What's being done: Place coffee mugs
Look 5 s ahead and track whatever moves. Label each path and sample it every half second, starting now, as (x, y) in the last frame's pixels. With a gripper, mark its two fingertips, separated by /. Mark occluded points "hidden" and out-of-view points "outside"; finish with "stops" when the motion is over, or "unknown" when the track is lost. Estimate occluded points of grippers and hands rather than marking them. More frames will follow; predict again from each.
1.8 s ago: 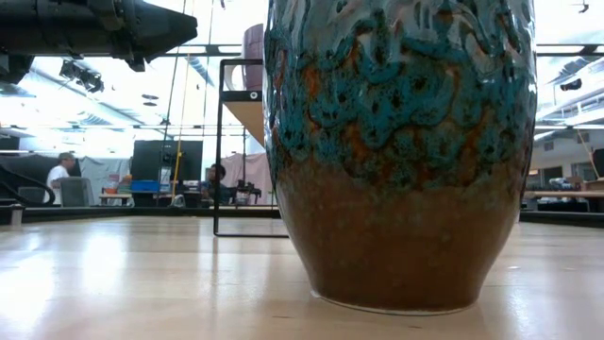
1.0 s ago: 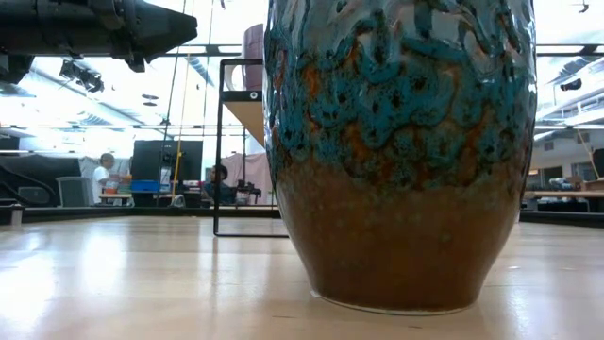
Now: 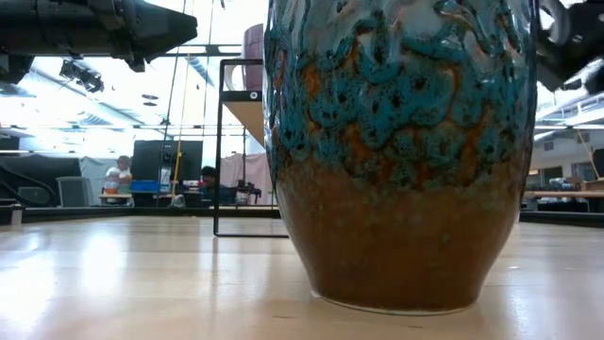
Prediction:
pink ribbed mug: hidden hidden hidden hidden hidden hidden (602, 125) (546, 118) hidden hidden hidden
robot's right gripper: outside outside outside outside outside outside outside (581, 96)/(575, 98) (462, 70)/(459, 71) (382, 48)/(380, 49) (362, 75)/(361, 77)

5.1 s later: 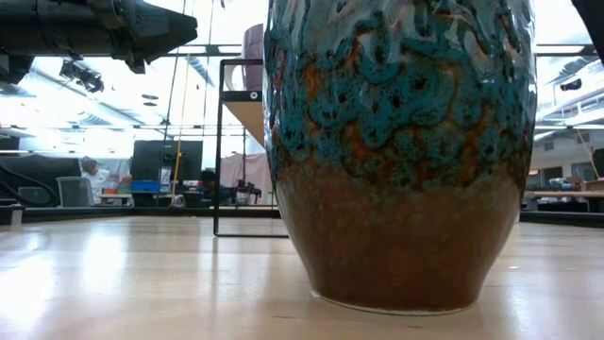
teal and brown glazed mug: (400, 130) (400, 130) (400, 130) (400, 130) (400, 130) (400, 130) (400, 130) (400, 130) (400, 130) (397, 130) (384, 130)
robot's right gripper: (362, 77)/(361, 78) (357, 75)/(356, 77) (346, 73)/(345, 78) (340, 57)/(339, 63) (340, 48)/(339, 51) (341, 57)/(339, 59) (326, 8)/(325, 13) outside outside outside outside/(471, 30)

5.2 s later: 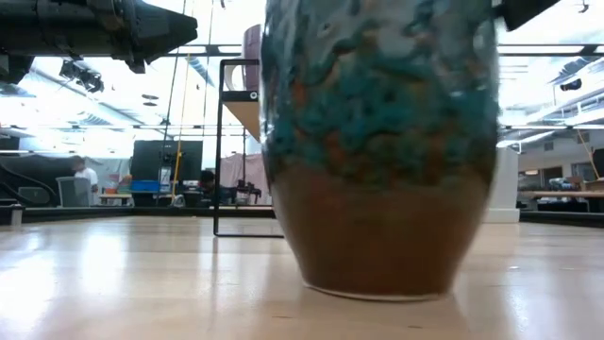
teal and brown glazed mug: (378, 129) (356, 131) (409, 138) (455, 130) (492, 99) (493, 79) (421, 42) (371, 45) (360, 49) (357, 49) (354, 50)
robot's right gripper: (504, 8)/(436, 37) (426, 24)/(415, 30) (422, 18)/(416, 25) (484, 36)/(478, 41) (560, 25)/(554, 29) (509, 23)/(507, 25) (420, 4)/(420, 5) (363, 4)/(363, 6) (349, 4)/(349, 9) outside outside

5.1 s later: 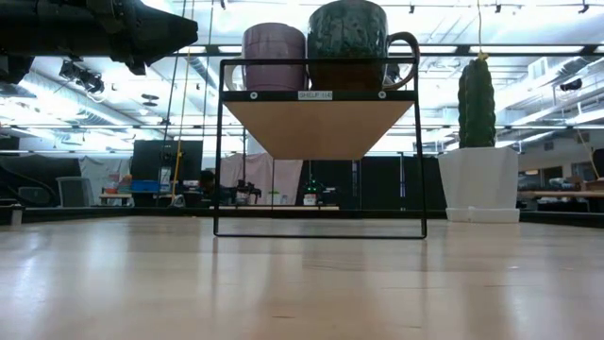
robot's left gripper: (197, 34)/(196, 25) (197, 34)/(196, 25) (199, 51)/(197, 46) (181, 25)/(179, 17) outside (162, 22)/(160, 14) outside outside stops
robot's right gripper: outside outside/(438, 3) (460, 12)/(457, 27) (484, 26)/(480, 41) (492, 28)/(486, 44) (480, 40)/(473, 56) (474, 37)/(472, 52) (473, 42)/(471, 57) (472, 39)/(467, 54) stops

